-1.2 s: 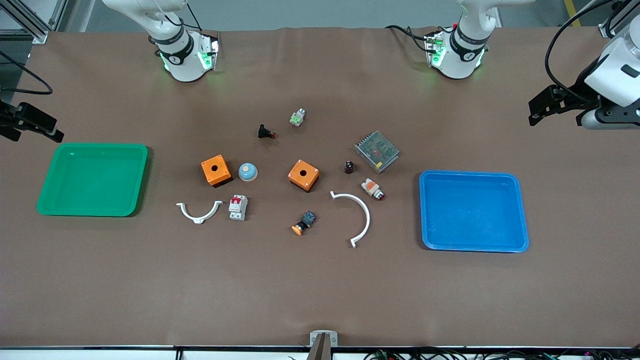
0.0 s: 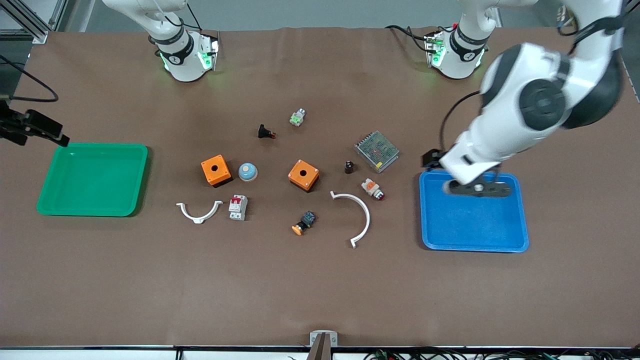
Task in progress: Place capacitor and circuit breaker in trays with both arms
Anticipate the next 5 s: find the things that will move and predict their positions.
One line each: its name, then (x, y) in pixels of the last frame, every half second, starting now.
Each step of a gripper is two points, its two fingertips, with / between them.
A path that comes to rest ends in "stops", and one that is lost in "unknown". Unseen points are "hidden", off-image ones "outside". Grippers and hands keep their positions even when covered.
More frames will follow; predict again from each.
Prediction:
small black cylindrical capacitor: (349, 167) hidden hidden hidden hidden hidden hidden (473, 217) stops
white and red circuit breaker: (238, 207) (238, 207) (238, 207) (238, 207) (238, 207) (238, 207) (238, 207) (238, 206) (196, 193) (116, 182) (90, 181)
robot's left gripper: (428, 169)/(463, 171) (360, 170)/(386, 167) (334, 171)/(353, 165) (341, 169)/(355, 165) (344, 170)/(353, 168) (391, 192)/(401, 189) (457, 211)/(467, 208) (470, 218)/(479, 215) (472, 226)/(493, 221) (516, 213)/(553, 208) (537, 170)/(580, 168)
robot's right gripper: (29, 142)/(68, 143) (105, 168)/(141, 164) (166, 182)/(198, 173) (198, 199)/(228, 197) (215, 207)/(241, 207) (221, 204)/(245, 205) (225, 205)/(247, 205) (232, 205)/(243, 206) (200, 191)/(212, 192) (96, 180)/(109, 181) (62, 182)/(73, 182)

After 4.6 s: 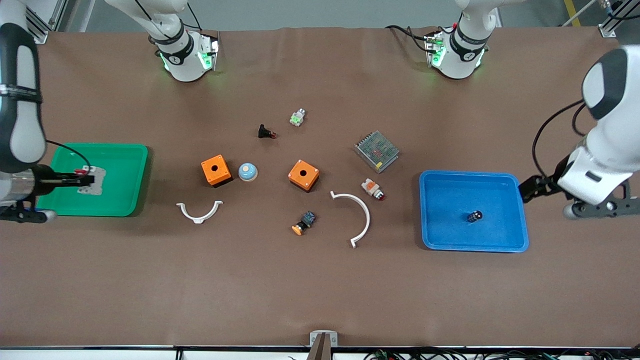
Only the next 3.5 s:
robot's left gripper: (525, 199)/(565, 196) (542, 159)/(586, 157) (542, 135)/(586, 132) (542, 129)/(586, 127) (532, 124)/(575, 122) (527, 116)/(570, 115) (529, 105)/(572, 105) (528, 109)/(570, 109)
robot's right gripper: (79, 178)/(92, 179) (64, 182)/(76, 182) (78, 181)/(89, 181) (77, 179)/(93, 179) (64, 170)/(92, 171) (77, 150)/(110, 153) (40, 138)/(78, 142) (7, 134)/(49, 139)

